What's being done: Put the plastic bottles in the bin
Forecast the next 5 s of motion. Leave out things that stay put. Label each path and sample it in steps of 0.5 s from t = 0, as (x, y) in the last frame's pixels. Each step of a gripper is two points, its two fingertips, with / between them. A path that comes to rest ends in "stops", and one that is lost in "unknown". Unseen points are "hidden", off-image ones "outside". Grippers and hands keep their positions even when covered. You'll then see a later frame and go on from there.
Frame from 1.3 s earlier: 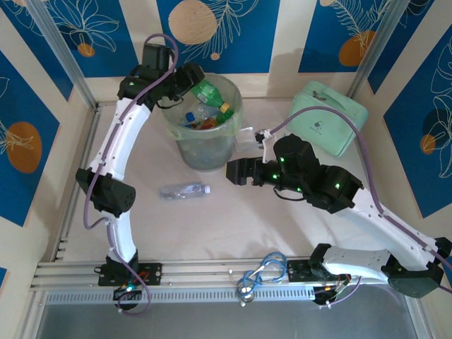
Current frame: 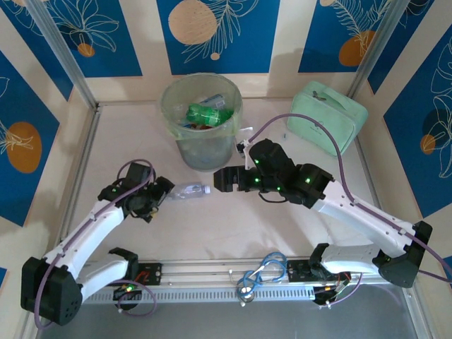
clear bottle with white cap: (184, 191) (184, 191) (184, 189) (183, 162) (181, 128) (185, 106) (201, 100) (212, 94) stops
robot's left gripper: (155, 210)/(170, 190) (166, 206)/(177, 184) (171, 199)/(181, 180) (173, 195)/(180, 182) (155, 163)/(166, 151) (177, 80)/(188, 67) (185, 87)/(198, 69) (176, 81)/(187, 66) (190, 60)/(198, 50) (201, 82)/(207, 74) (197, 74)/(205, 64)
robot's right gripper: (216, 178)/(238, 176) (216, 178)/(238, 175) (219, 178)/(241, 175) (223, 178)/(245, 176) (237, 164)/(259, 163) (245, 162)/(267, 160) (250, 162)/(272, 161) (251, 162)/(273, 161) (247, 163)/(268, 162) (243, 165)/(265, 164) (243, 165)/(265, 165)

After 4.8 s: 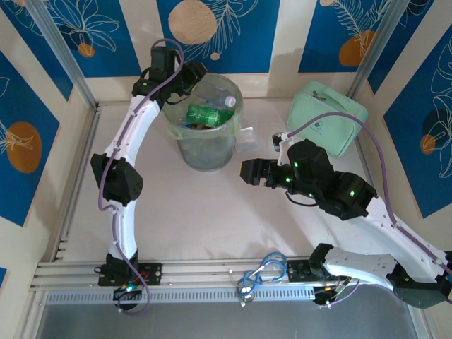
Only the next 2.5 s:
robot's left gripper: (198, 82)/(205, 72) (187, 64)/(197, 54) (164, 87)/(181, 78) (126, 166)/(152, 165) (127, 161)/(152, 160) (131, 161)/(156, 162)
robot's right gripper: (243, 166)/(264, 165) (244, 162)/(266, 161) (267, 152)/(293, 153) (300, 173)/(327, 181) (302, 165)/(326, 171) (291, 159)/(314, 161)

